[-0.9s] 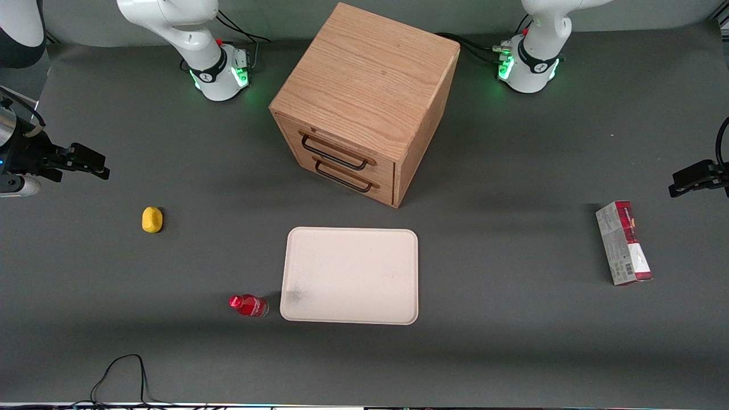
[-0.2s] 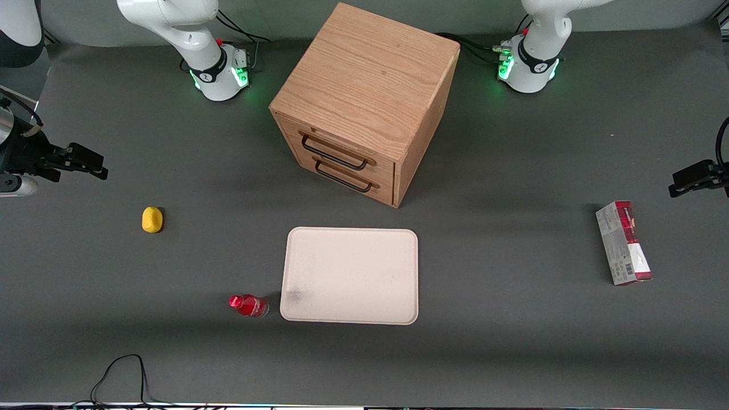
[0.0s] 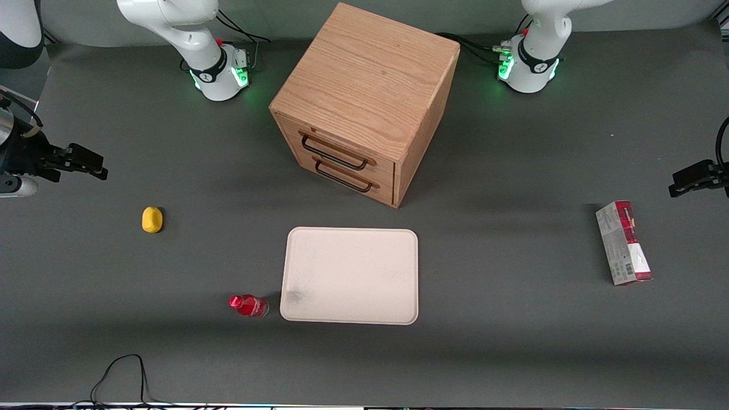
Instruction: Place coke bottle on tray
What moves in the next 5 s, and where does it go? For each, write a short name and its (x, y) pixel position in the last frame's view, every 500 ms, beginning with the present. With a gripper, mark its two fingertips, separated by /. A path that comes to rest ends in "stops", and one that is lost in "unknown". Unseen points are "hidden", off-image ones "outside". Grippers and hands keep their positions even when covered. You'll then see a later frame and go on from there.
red coke bottle: (249, 305) (249, 305) (249, 305) (249, 305) (249, 305) (249, 305) (249, 305) (250, 305) (248, 304) (224, 294) (196, 263)
gripper: (62, 178)/(105, 176) (65, 180)/(108, 178) (107, 208)/(151, 203) (158, 236)/(202, 228) (181, 267)/(223, 259) (202, 295)/(241, 289) (221, 305)/(256, 299) (230, 305)/(251, 301) (234, 303)/(245, 301) (203, 289)/(216, 287) (171, 256)/(186, 254)

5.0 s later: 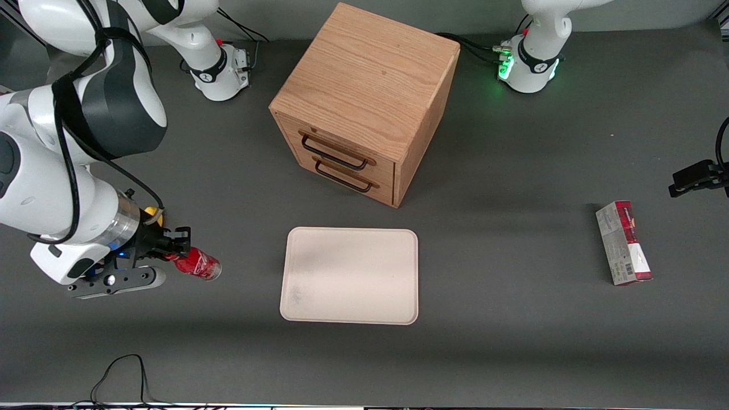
red coke bottle: (196, 263) (235, 253) (272, 258) (287, 282) (291, 287) stops
gripper: (171, 256)/(186, 254) (216, 243)/(232, 240) (252, 248)/(266, 246) (276, 279)/(289, 277) (283, 285)/(295, 284) (273, 286)/(301, 284) (239, 261)/(279, 258) (148, 218)/(195, 216) (86, 186)/(132, 182) (69, 171)/(111, 167) (63, 174)/(106, 170)

